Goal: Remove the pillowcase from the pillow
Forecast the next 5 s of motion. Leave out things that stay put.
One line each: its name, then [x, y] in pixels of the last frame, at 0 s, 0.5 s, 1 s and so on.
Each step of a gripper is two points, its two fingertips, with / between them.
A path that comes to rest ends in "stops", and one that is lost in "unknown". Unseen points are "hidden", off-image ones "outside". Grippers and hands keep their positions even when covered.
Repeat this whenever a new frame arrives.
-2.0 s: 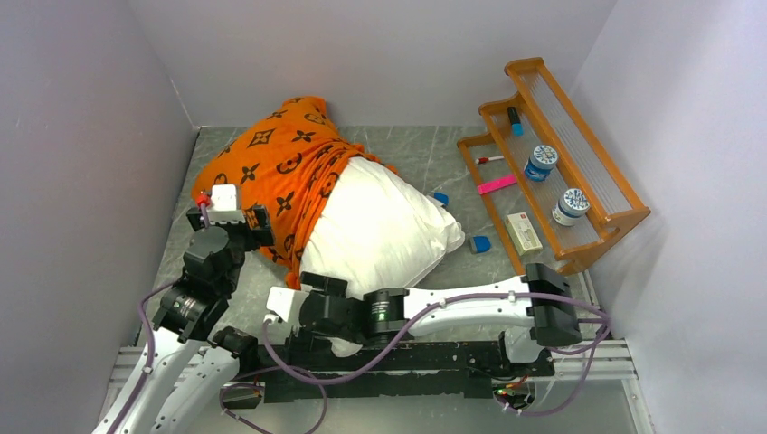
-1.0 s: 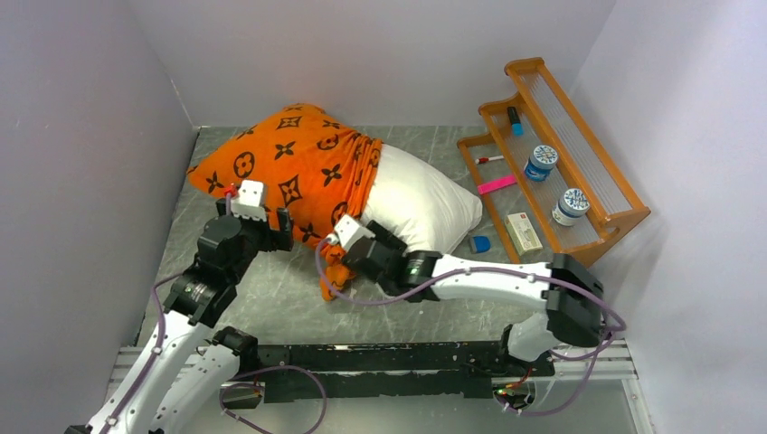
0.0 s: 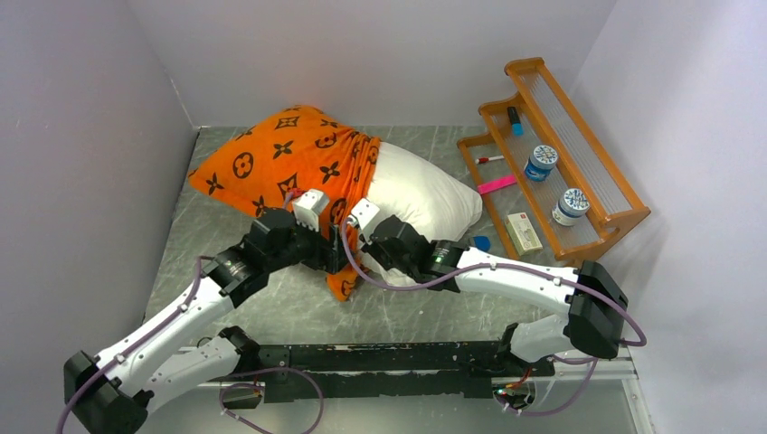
white pillow: [367, 197] [367, 197] [370, 193] [377, 195] [377, 199] [370, 207] [362, 213] [358, 219] [356, 231] [348, 243] [341, 252]
orange patterned pillowcase: [295, 174] [295, 174] [297, 165] [297, 157] [294, 157] [289, 157] [286, 156] [284, 158] [282, 164] stops
robot's left gripper: [331, 244]/[354, 254] [338, 244]/[358, 251] [341, 226]/[341, 226] [310, 192]/[311, 192] [294, 191]/[295, 192] [280, 198]/[281, 198] [273, 198]/[274, 198] [264, 196]/[273, 197] [253, 182]/[281, 187] [279, 169]/[314, 182] [294, 156]/[329, 172]
robot's right gripper: [374, 243]/[375, 242] [376, 244]/[377, 243] [387, 234]/[388, 233] [402, 227]/[403, 227] [396, 238]/[397, 237] [360, 263]/[373, 242] [349, 226]/[375, 196] [405, 181]/[435, 172] [395, 187]/[417, 186] [370, 206]/[383, 201] [356, 215]/[356, 214]

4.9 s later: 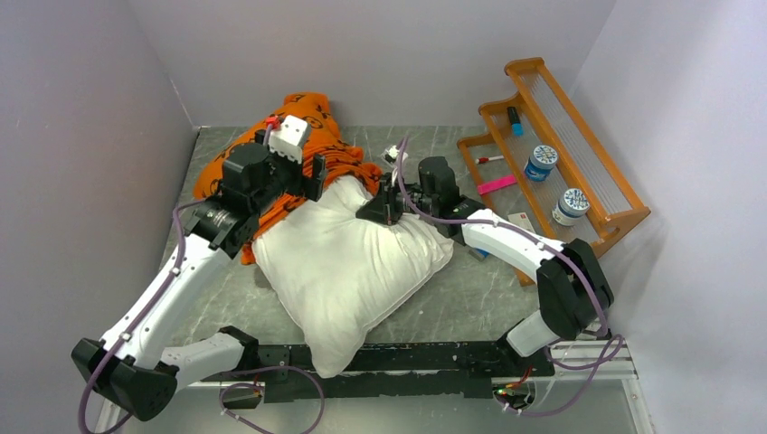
white pillow: [342, 252] [340, 257] [340, 260] [342, 260] [357, 258] [362, 258] [359, 255] [362, 249] [366, 244] [369, 242] [382, 231]
orange patterned pillowcase: [283, 167] [281, 168] [279, 168] [281, 168] [287, 179] [289, 183] [289, 178] stops
robot's left gripper: [293, 156]/[328, 171] [310, 155]/[341, 172] [313, 168]/[339, 182] [322, 163]/[322, 164] [313, 142]/[313, 142] [311, 142]/[312, 142] [262, 148]/[292, 151] [242, 176]/[277, 178] [245, 197]/[280, 199] [233, 202]/[269, 201] [245, 203]/[280, 204]
robot's right gripper: [356, 215]/[357, 214] [352, 220]/[352, 219] [348, 223]/[349, 222] [359, 224]/[360, 224] [384, 223]/[385, 222] [394, 219]/[395, 219] [385, 233]/[408, 210] [368, 236]/[391, 207] [314, 289]/[332, 250] [302, 298]/[315, 261] [341, 256]/[349, 242]

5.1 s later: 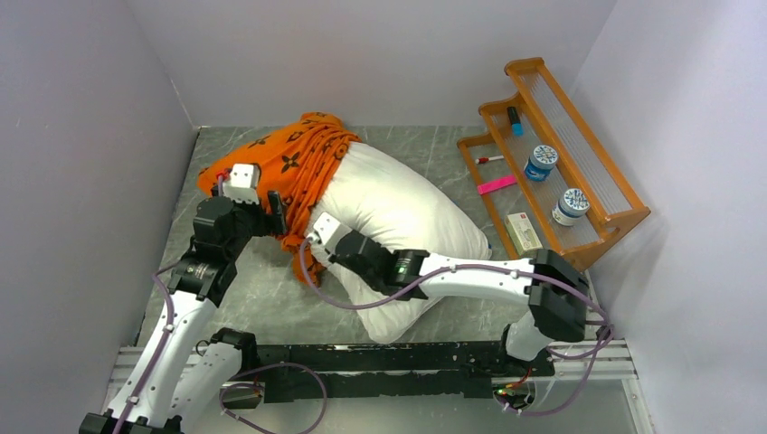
white pillow: [386, 228] [395, 222] [400, 221] [398, 217] [397, 218] [396, 222] [391, 230] [390, 234] [389, 236] [383, 254] [379, 264]
orange patterned pillowcase: [289, 176] [294, 179] [295, 182] [296, 177] [304, 174] [305, 175] [304, 175] [306, 175] [306, 175] [296, 180] [295, 182]
robot's left gripper: [253, 203]/[286, 206] [289, 211]/[314, 222] [312, 221]/[314, 222] [290, 201]/[290, 201] [269, 186]/[269, 186] [272, 191]/[272, 191] [265, 195]/[265, 195] [265, 196]/[265, 196] [264, 197]/[264, 197] [249, 182]/[272, 185] [280, 166]/[307, 179]
robot's right gripper: [349, 244]/[353, 239] [366, 232]/[367, 231] [378, 234]/[379, 233] [395, 227]/[396, 226] [406, 227]/[407, 227] [401, 238]/[402, 237] [371, 241]/[383, 219] [351, 195]/[378, 171] [353, 181]/[378, 165] [344, 203]/[352, 196] [333, 215]/[333, 215]

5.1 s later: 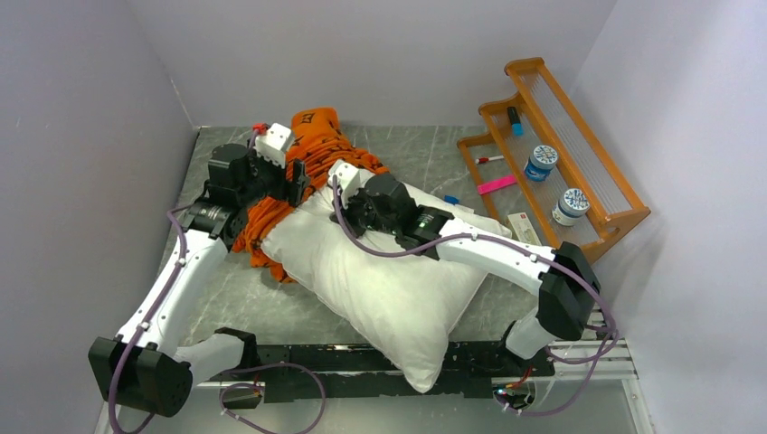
white pillow: [379, 265] [381, 266] [383, 266] [388, 265] [387, 262] [382, 258] [383, 256] [384, 255] [387, 252] [395, 246] [407, 238]
orange patterned pillowcase: [295, 182] [292, 186] [287, 192] [271, 212] [269, 216] [266, 218] [266, 216] [266, 213] [264, 210] [271, 210] [284, 208]
robot's left gripper: [284, 166]/[310, 179] [292, 168]/[314, 178] [292, 164]/[292, 164] [280, 171]/[281, 171] [278, 174]/[278, 174] [281, 175]/[281, 175] [256, 170]/[272, 170] [230, 171]/[259, 170] [226, 173]/[258, 171] [230, 172]/[261, 171] [241, 173]/[272, 175]
robot's right gripper: [331, 218]/[331, 217] [328, 223]/[329, 222] [336, 224]/[336, 224] [354, 228]/[354, 227] [366, 224]/[366, 224] [358, 231]/[368, 217] [316, 246]/[328, 212] [281, 288]/[283, 247] [288, 276]/[286, 241] [299, 248]/[301, 234] [315, 221]/[316, 220]

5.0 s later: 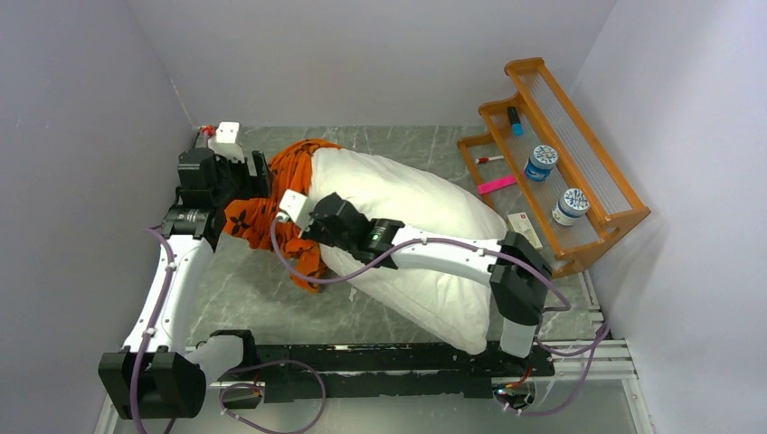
white pillow: [409, 237] [413, 235] [420, 234] stops
orange patterned pillowcase: [285, 207] [293, 203] [301, 199] [306, 199] [308, 201] [307, 204] [307, 207] [307, 210] [307, 211] [306, 212] [304, 218]
small white box: [524, 233] [524, 233] [524, 232] [526, 231] [527, 231] [527, 231] [527, 231] [527, 231] [530, 231] [536, 231] [541, 231]
robot's left gripper: [242, 173]/[273, 175] [262, 174]/[288, 180] [267, 177]/[267, 177] [244, 182]/[249, 182] [251, 174]/[278, 179] [298, 180]/[320, 191] [318, 192]/[335, 201] [318, 195]/[318, 195] [293, 195]/[293, 195] [291, 193]/[291, 193] [266, 198]/[266, 198]
robot's right gripper: [316, 220]/[317, 219] [327, 211]/[328, 210] [341, 208]/[342, 207] [355, 207]/[356, 206] [353, 206]/[354, 205] [345, 210]/[345, 209] [341, 213]/[341, 212] [343, 215]/[344, 214] [353, 215]/[354, 214] [374, 207]/[375, 206] [384, 203]/[385, 202]

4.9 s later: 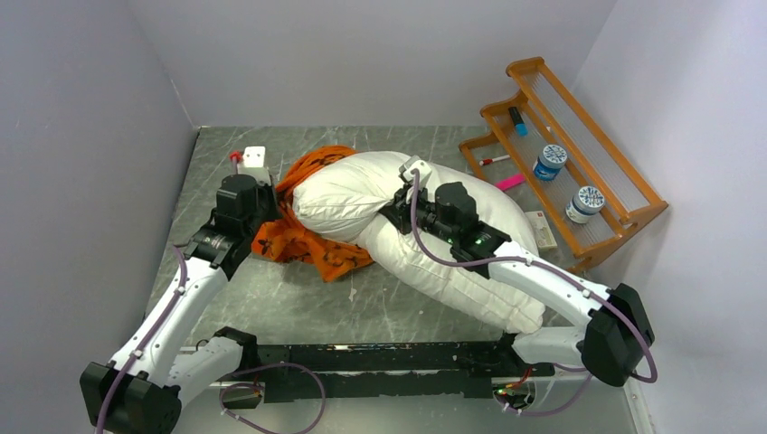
white pillow: [424, 231] [424, 234] [415, 239] [407, 246] [403, 251] [400, 252] [400, 256] [401, 260] [401, 264] [403, 269] [405, 274]
orange patterned pillowcase: [304, 217] [300, 222] [295, 217] [293, 217] [292, 217] [292, 217] [294, 217] [296, 217] [298, 217] [289, 219] [274, 226]
robot's left gripper: [275, 195]/[275, 195] [258, 201]/[258, 201] [243, 207]/[261, 206] [244, 202]/[268, 201] [251, 200]/[277, 200] [254, 200]/[281, 201] [256, 200]/[284, 202] [275, 201]/[302, 205] [294, 194]/[319, 199] [297, 188]/[298, 188] [246, 182]/[246, 182]
robot's right gripper: [382, 205]/[382, 204] [380, 211]/[381, 210] [361, 254]/[361, 253] [353, 299]/[353, 280] [331, 258]/[341, 222] [333, 198]/[359, 176] [329, 213]/[352, 194] [335, 223]/[340, 217] [337, 229]/[337, 228] [344, 238]/[344, 237] [355, 245]/[355, 244]

